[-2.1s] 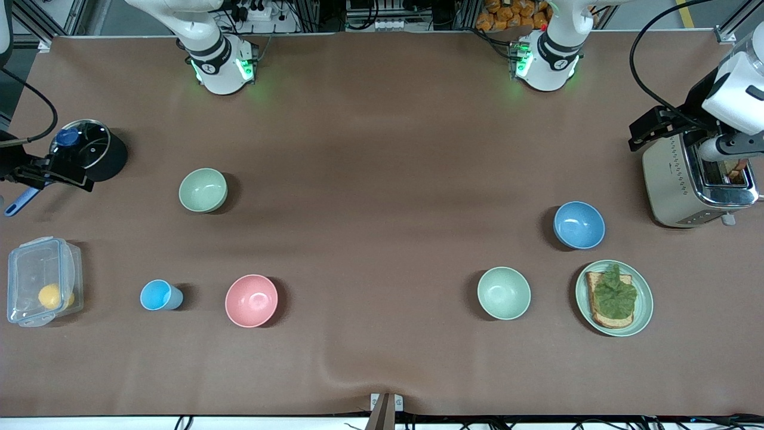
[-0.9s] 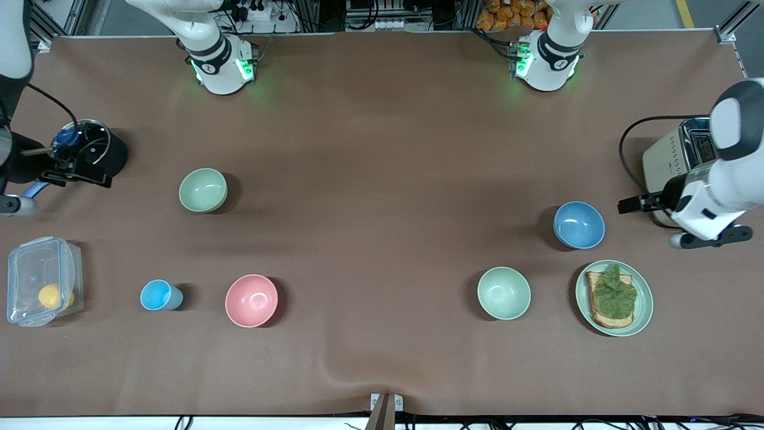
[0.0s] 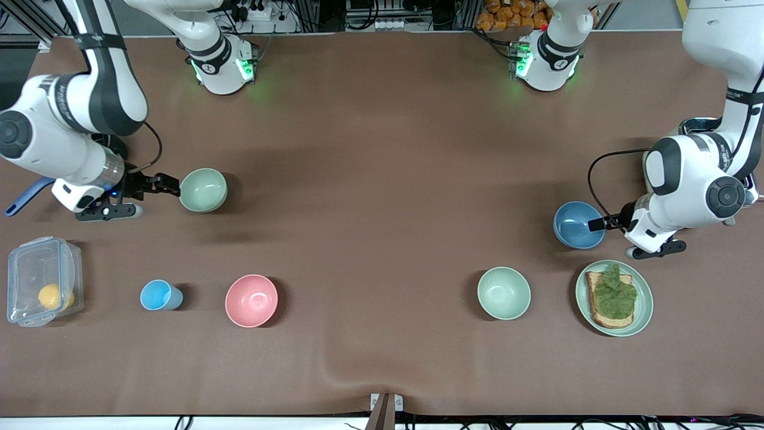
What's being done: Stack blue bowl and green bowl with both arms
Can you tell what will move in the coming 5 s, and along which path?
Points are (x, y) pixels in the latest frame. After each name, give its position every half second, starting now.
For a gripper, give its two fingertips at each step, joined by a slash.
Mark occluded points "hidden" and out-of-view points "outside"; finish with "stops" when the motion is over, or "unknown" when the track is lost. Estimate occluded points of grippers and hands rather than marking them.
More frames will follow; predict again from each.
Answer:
green bowl: (203, 190) (203, 190) (203, 190) (203, 190) (205, 190) (212, 189) (239, 187) (298, 183) (348, 177) (371, 177) (386, 178)
blue bowl: (579, 225) (579, 225) (579, 225) (579, 225) (581, 229) (585, 232) (588, 231) (592, 233) (584, 234) (580, 235) (576, 235)
robot's left gripper: (592, 227)/(622, 221) (590, 227)/(619, 221) (587, 226)/(614, 221) (593, 226)/(602, 224) (598, 228)/(600, 228) (606, 231)/(608, 231) (609, 229)/(611, 229) (615, 233)/(617, 232) (606, 233)/(608, 233) (602, 233)/(604, 233) (598, 233)/(600, 233)
robot's right gripper: (143, 197)/(177, 193) (145, 197)/(175, 191) (158, 198)/(184, 193) (169, 199)/(188, 194) (178, 198)/(184, 196) (189, 195)/(190, 194) (215, 193)/(216, 193) (275, 185)/(276, 185) (324, 178)/(326, 178) (356, 174)/(357, 174) (367, 176)/(368, 176)

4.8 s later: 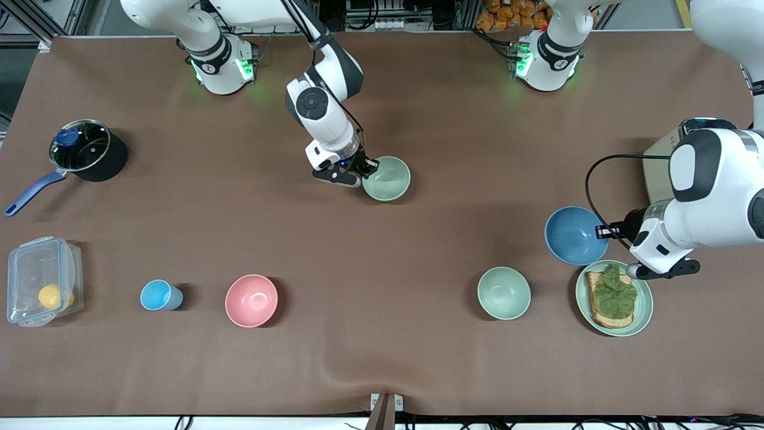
blue bowl: (577, 235) (575, 235) (573, 235) (564, 234) (535, 226) (491, 213) (449, 200) (421, 191) (398, 183) (390, 182) (386, 181)
robot's left gripper: (598, 233)/(601, 233) (597, 233)/(600, 233) (595, 233)/(597, 233) (588, 232)/(590, 231) (563, 227)/(565, 227) (516, 214)/(518, 214) (473, 199)/(475, 198) (443, 188)/(445, 188) (420, 178)/(421, 177) (406, 174)/(408, 174) (407, 175)/(408, 174)
robot's right gripper: (365, 176)/(366, 177) (367, 176)/(369, 177) (366, 177)/(371, 178) (356, 176)/(380, 183) (345, 173)/(369, 190) (331, 183)/(344, 210) (344, 182)/(353, 209) (346, 187)/(353, 215) (358, 186)/(364, 213) stops

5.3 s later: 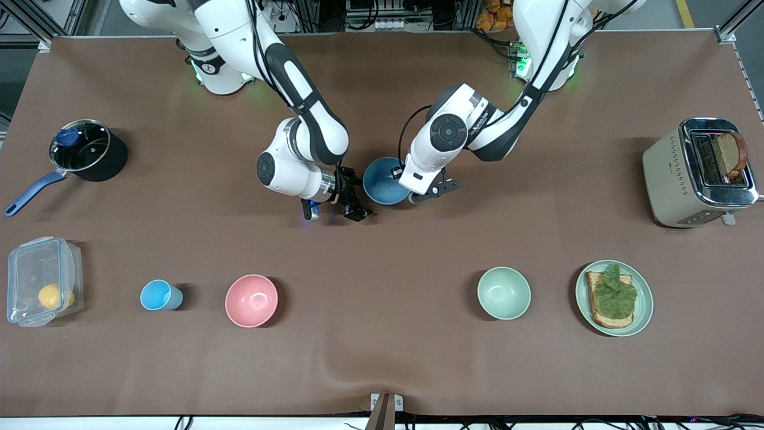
robot's left gripper: (407, 174)/(409, 174) (405, 172)/(406, 171) (405, 172)/(406, 171) (402, 173)/(409, 171) (395, 177)/(417, 168) (393, 185)/(422, 174) (441, 201)/(474, 186) (512, 214)/(551, 199) (586, 206)/(630, 194) (609, 199)/(654, 187) (617, 177)/(664, 166)
robot's right gripper: (364, 185)/(370, 212) (364, 185)/(370, 212) (363, 185)/(370, 212) (363, 185)/(370, 212) (363, 185)/(370, 212) (363, 185)/(370, 212) (356, 187)/(365, 213) (314, 182)/(329, 208) (260, 173)/(280, 199) (225, 171)/(249, 198) (165, 178)/(191, 203)

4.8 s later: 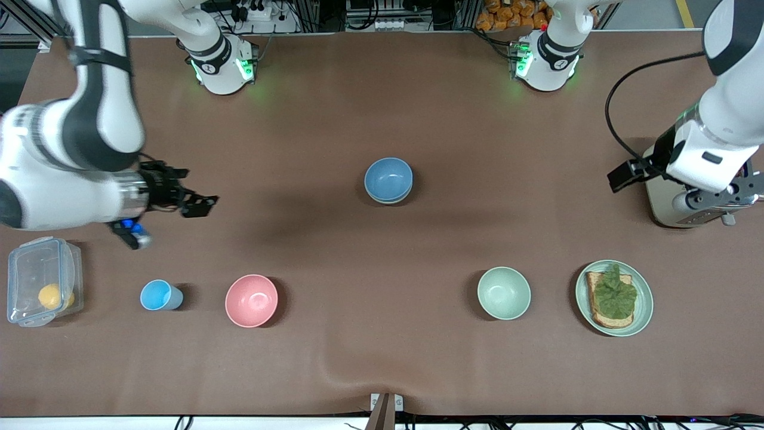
robot's left gripper: (615, 187)/(661, 174) (622, 159)/(669, 152) (624, 149)/(670, 145) stops
robot's right gripper: (186, 174)/(213, 199) (115, 175)/(144, 197) (50, 172)/(92, 181) (21, 162)/(64, 166) (18, 153)/(63, 155) (24, 156)/(71, 158) (26, 155)/(78, 156) (24, 155)/(76, 156) (24, 155)/(75, 157) (29, 156)/(79, 157) (30, 157)/(81, 157)

